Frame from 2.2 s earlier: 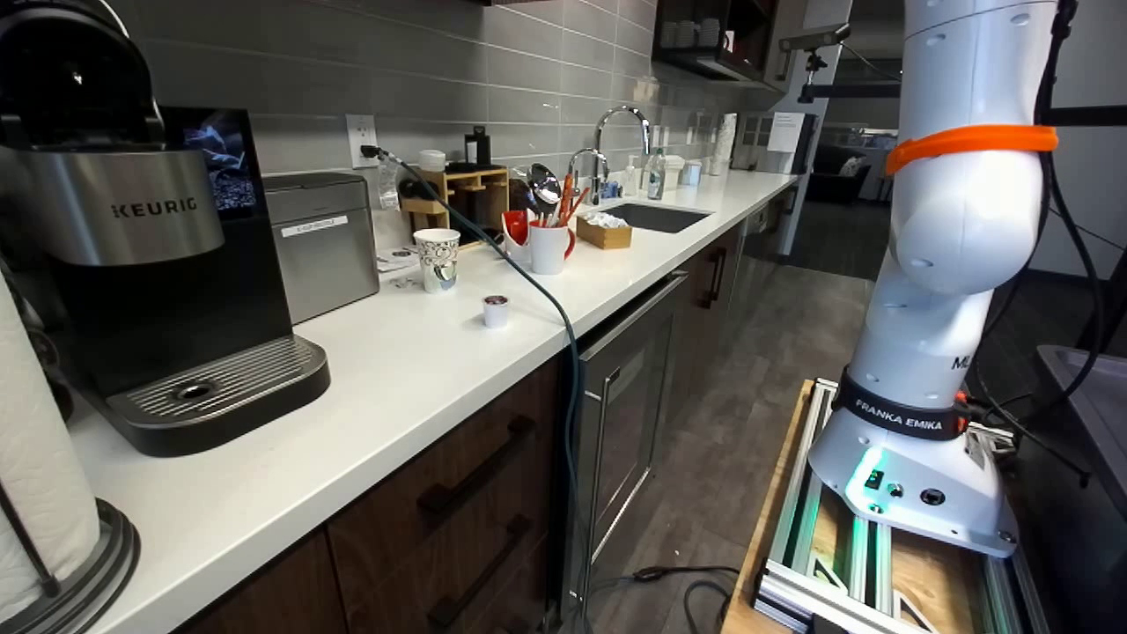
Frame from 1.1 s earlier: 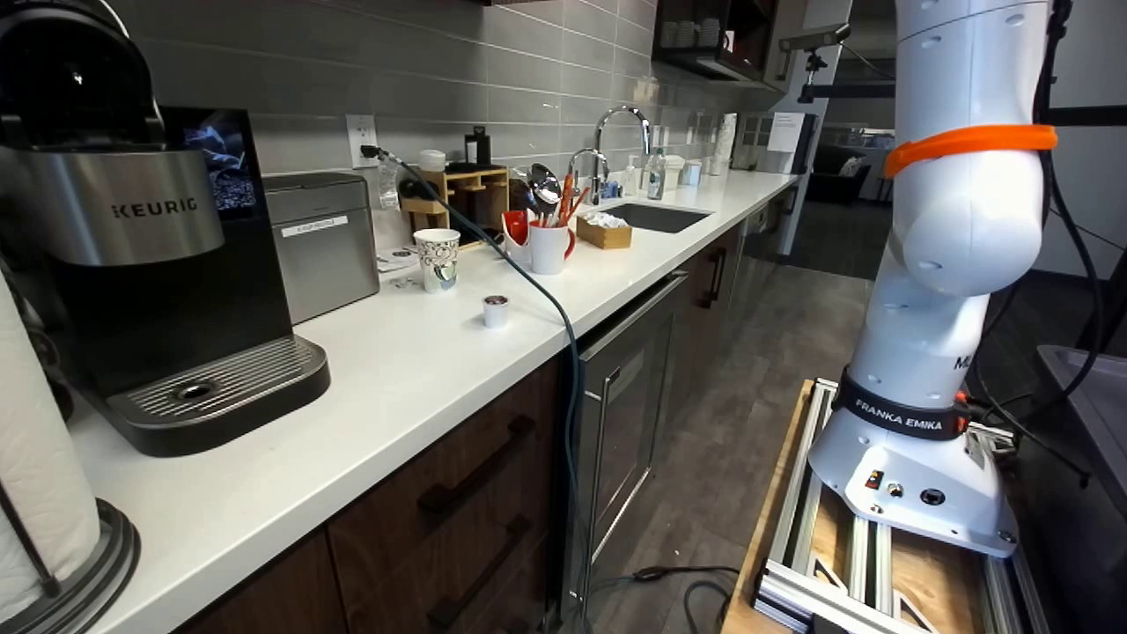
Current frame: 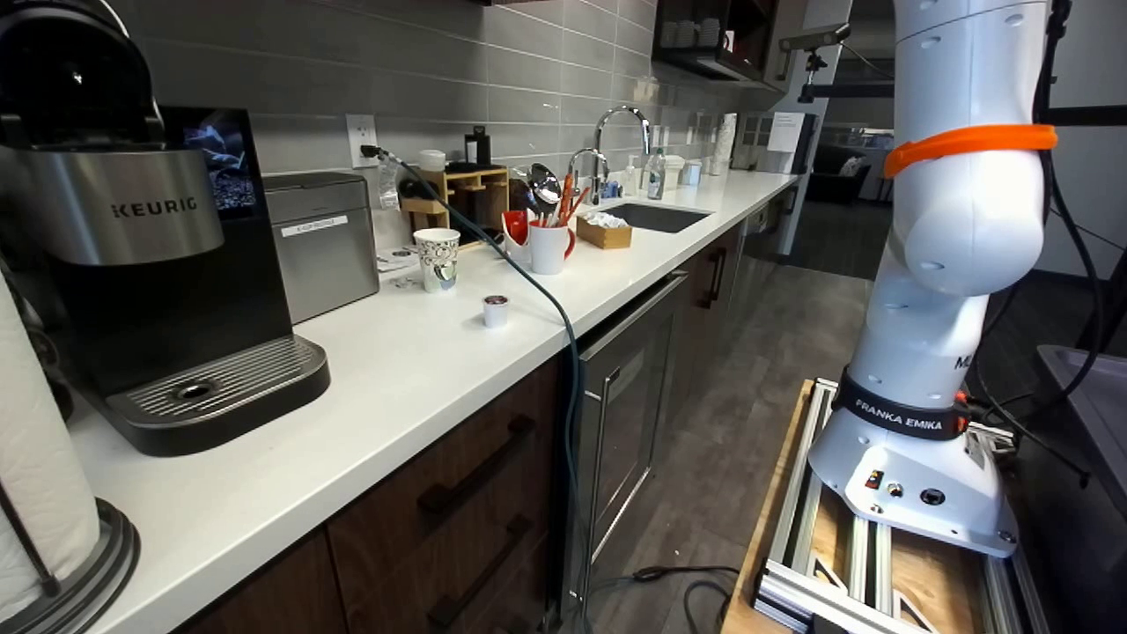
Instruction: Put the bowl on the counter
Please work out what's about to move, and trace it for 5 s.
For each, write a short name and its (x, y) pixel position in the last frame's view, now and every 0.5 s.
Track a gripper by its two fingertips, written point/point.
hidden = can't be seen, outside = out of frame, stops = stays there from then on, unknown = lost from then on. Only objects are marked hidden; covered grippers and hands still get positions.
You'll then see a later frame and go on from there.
patterned paper bowl with blocks: hidden hidden hidden hidden hidden hidden hidden (446, 16) (454, 58) (461, 99) (416, 187)
gripper: outside outside outside outside outside outside outside (488, 20)/(484, 17) (512, 104)/(508, 101) (509, 108)/(505, 105) (463, 185)/(459, 182)

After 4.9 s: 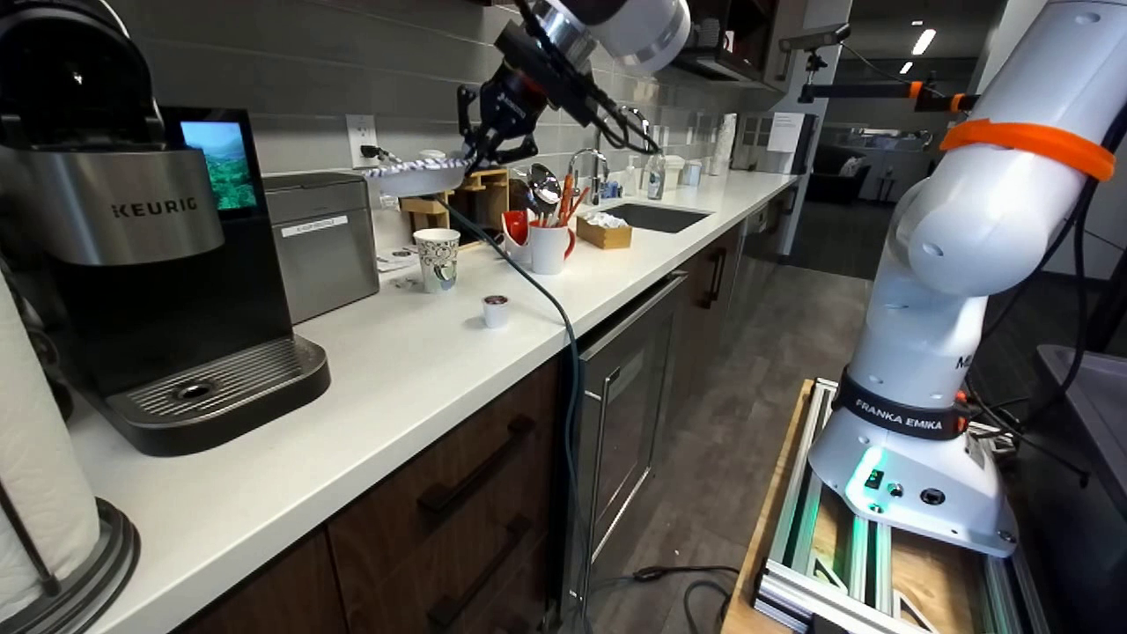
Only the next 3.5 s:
patterned paper bowl with blocks: (417, 176) (404, 252) (384, 280) (390, 271) (394, 293) (405, 316) stops
gripper: (466, 173)/(462, 170) (450, 252)/(446, 249) (430, 279)/(426, 277) (431, 271)/(428, 269) (430, 301)/(427, 298) (447, 334)/(436, 324) (459, 315)/(427, 282) (504, 300)/(455, 265)

